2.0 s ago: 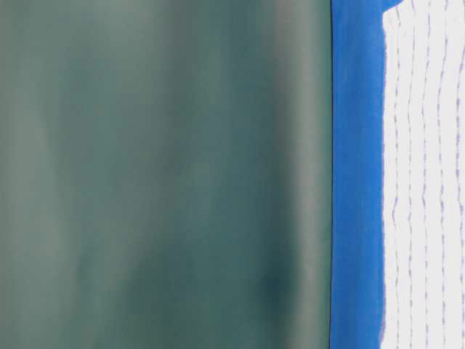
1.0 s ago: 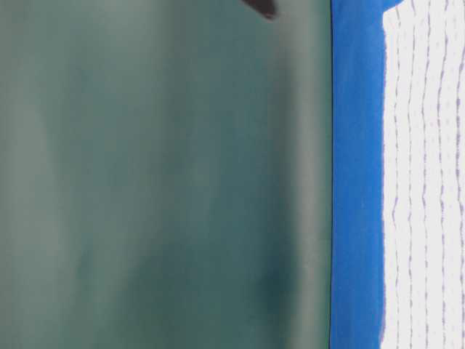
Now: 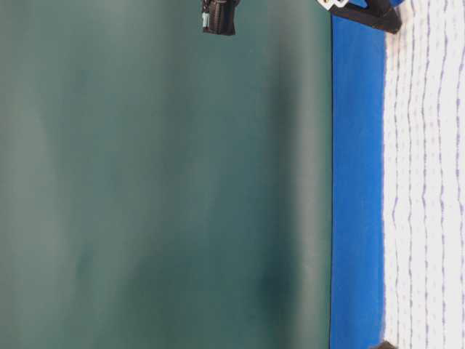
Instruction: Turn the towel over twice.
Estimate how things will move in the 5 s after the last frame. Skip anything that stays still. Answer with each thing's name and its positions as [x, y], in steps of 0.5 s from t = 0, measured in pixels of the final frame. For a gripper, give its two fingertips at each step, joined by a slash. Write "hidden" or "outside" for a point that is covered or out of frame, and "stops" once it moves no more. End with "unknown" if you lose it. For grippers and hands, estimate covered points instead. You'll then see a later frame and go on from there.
white towel with blue stripes: [433, 178] [433, 178] [381, 180] [289, 181] [256, 179] [321, 179] [385, 179] [415, 178] [423, 176] stops
left gripper: [388, 343]/[396, 348] [386, 345]/[390, 348] [289, 333]/[292, 338] [165, 322]/[168, 326] [110, 322]/[114, 326] outside outside outside outside outside outside
right gripper: [395, 32]/[400, 25] [392, 32]/[396, 27] [307, 33]/[311, 29] [192, 30]/[197, 27] [130, 28]/[135, 24] outside outside outside outside outside outside

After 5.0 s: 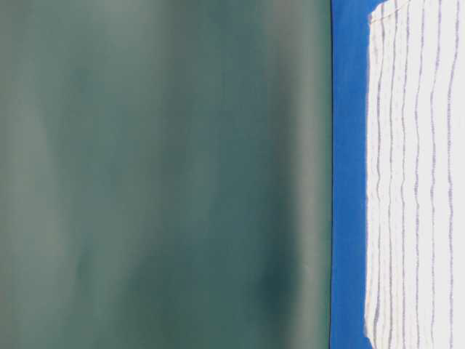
white towel with blue stripes: [424, 176] [424, 176] [424, 176] [424, 176] [424, 176] [424, 176] [424, 176] [419, 176] [370, 178] [267, 179] [249, 179]
left gripper: outside outside outside outside outside outside [371, 310]/[376, 314] [359, 311]/[364, 315] [272, 314]/[277, 318] [143, 307]/[148, 310] [136, 316]/[141, 320]
right gripper: outside outside outside outside [302, 16]/[307, 10] [333, 22]/[338, 16] [364, 28]/[368, 23] [366, 31]/[370, 26] [285, 33]/[290, 29] [170, 26]/[174, 21] [131, 15]/[135, 10]

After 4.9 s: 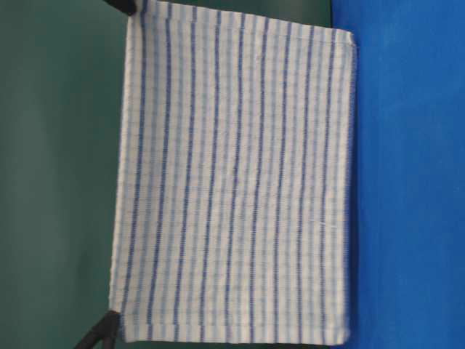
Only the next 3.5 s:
white towel with blue stripes: [235, 179] [328, 182] [414, 182] [422, 182] stops
left gripper: [114, 312]/[119, 316] [258, 342]/[263, 345] outside outside outside outside outside outside

